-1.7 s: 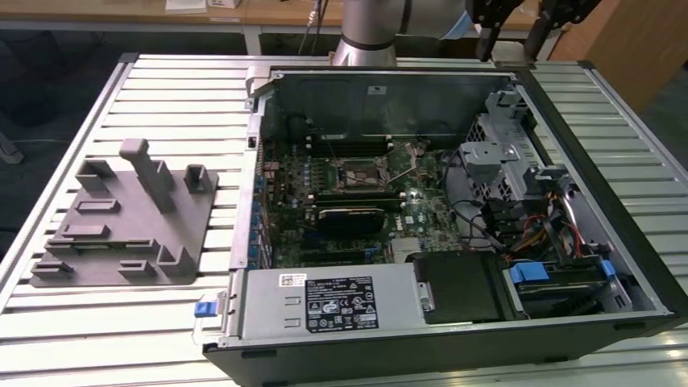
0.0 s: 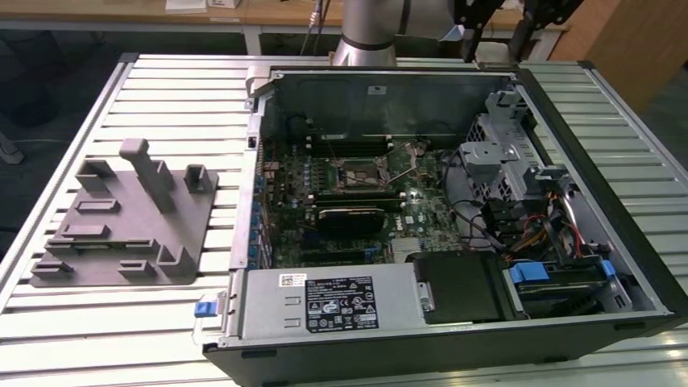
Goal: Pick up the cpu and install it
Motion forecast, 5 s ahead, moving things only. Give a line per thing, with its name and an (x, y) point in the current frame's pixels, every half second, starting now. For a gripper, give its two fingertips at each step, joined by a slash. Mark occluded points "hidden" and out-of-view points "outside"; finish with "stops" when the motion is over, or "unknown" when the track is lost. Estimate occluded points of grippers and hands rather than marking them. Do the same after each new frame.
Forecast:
silver CPU chip: (492, 55) (483, 57) (474, 59) (468, 61) (466, 63) (463, 65) (462, 67) (461, 68) (460, 72) (458, 77) (455, 82)
gripper: (509, 57)/(468, 58) (502, 58)/(461, 58) (491, 59)/(450, 59) (483, 64)/(442, 64) (482, 65)/(441, 65) (479, 67)/(438, 68) (479, 67)/(438, 68) (478, 69)/(437, 70) (476, 73)/(436, 74) (474, 78)/(434, 79) (471, 83)/(432, 84)

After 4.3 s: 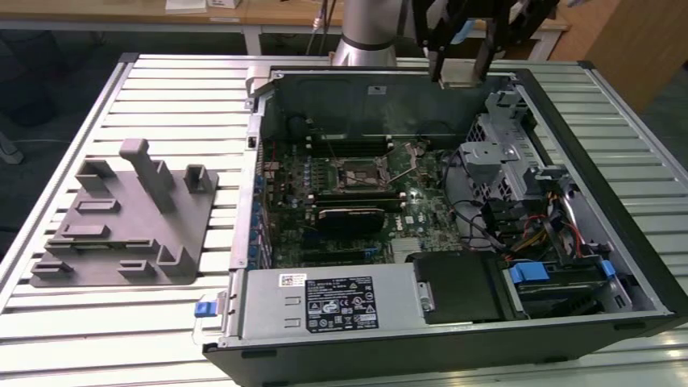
silver CPU chip: (459, 75) (456, 80) (453, 85) (450, 90) (441, 96) (431, 103) (421, 109) (411, 115) (406, 118) stops
gripper: (475, 76)/(435, 77) (472, 81)/(433, 82) (469, 87)/(431, 87) (466, 92)/(428, 93) (461, 98)/(423, 99) (447, 104)/(410, 105) (433, 112)/(397, 112) (426, 118)/(390, 118) (419, 123)/(384, 124) (414, 128)/(379, 129) (414, 128)/(379, 129)

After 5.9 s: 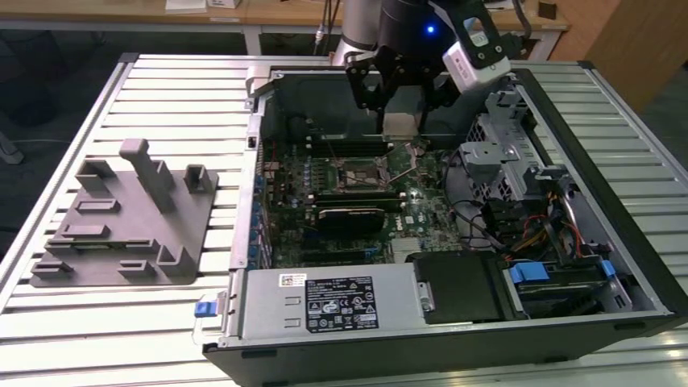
silver CPU chip: (400, 126) (398, 128) (397, 130) (395, 133) (393, 134) (391, 137) (389, 139) (388, 140) (386, 140) (384, 142) (380, 144)
gripper: (415, 128)/(380, 129) (415, 129)/(380, 130) (413, 133)/(378, 133) (409, 134)/(376, 134) (407, 136)/(374, 137) (406, 140)/(373, 140) (404, 142)/(371, 142) (402, 142)/(370, 143) (400, 143)/(369, 143) (398, 144)/(367, 145) (394, 146)/(364, 146)

